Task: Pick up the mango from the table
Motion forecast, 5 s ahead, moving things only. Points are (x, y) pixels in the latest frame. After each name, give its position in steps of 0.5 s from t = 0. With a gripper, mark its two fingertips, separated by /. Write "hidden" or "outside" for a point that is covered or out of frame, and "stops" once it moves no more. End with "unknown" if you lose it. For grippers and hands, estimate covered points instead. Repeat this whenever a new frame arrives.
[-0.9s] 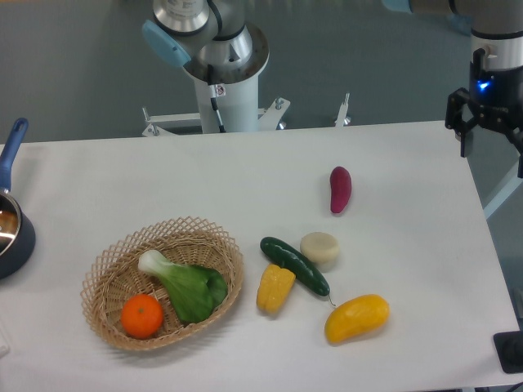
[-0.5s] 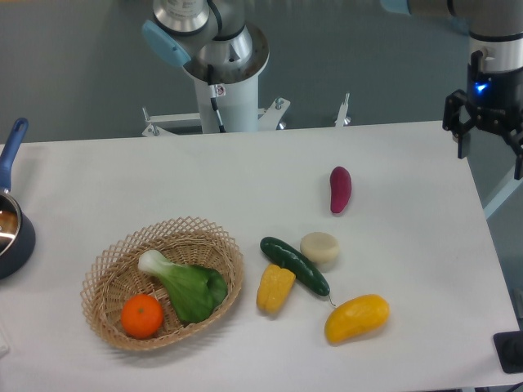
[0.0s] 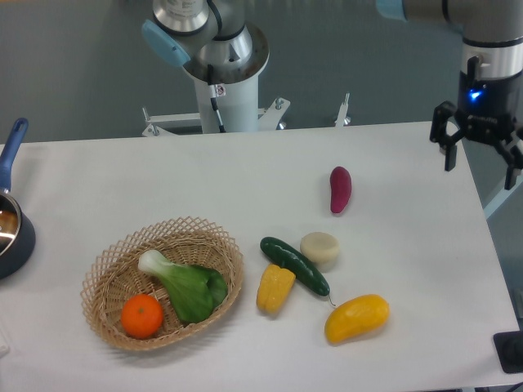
gripper: (509, 186)/(452, 169) (477, 215)/(419, 202) (434, 253)/(378, 236) (406, 299)/(356, 279) (396, 327)/(349, 305) (392, 324)/(351, 296) (393, 319)/(355, 290) (375, 326)/(340, 295) (377, 324)/(342, 294) (378, 324)/(347, 297) (376, 320)/(356, 303)

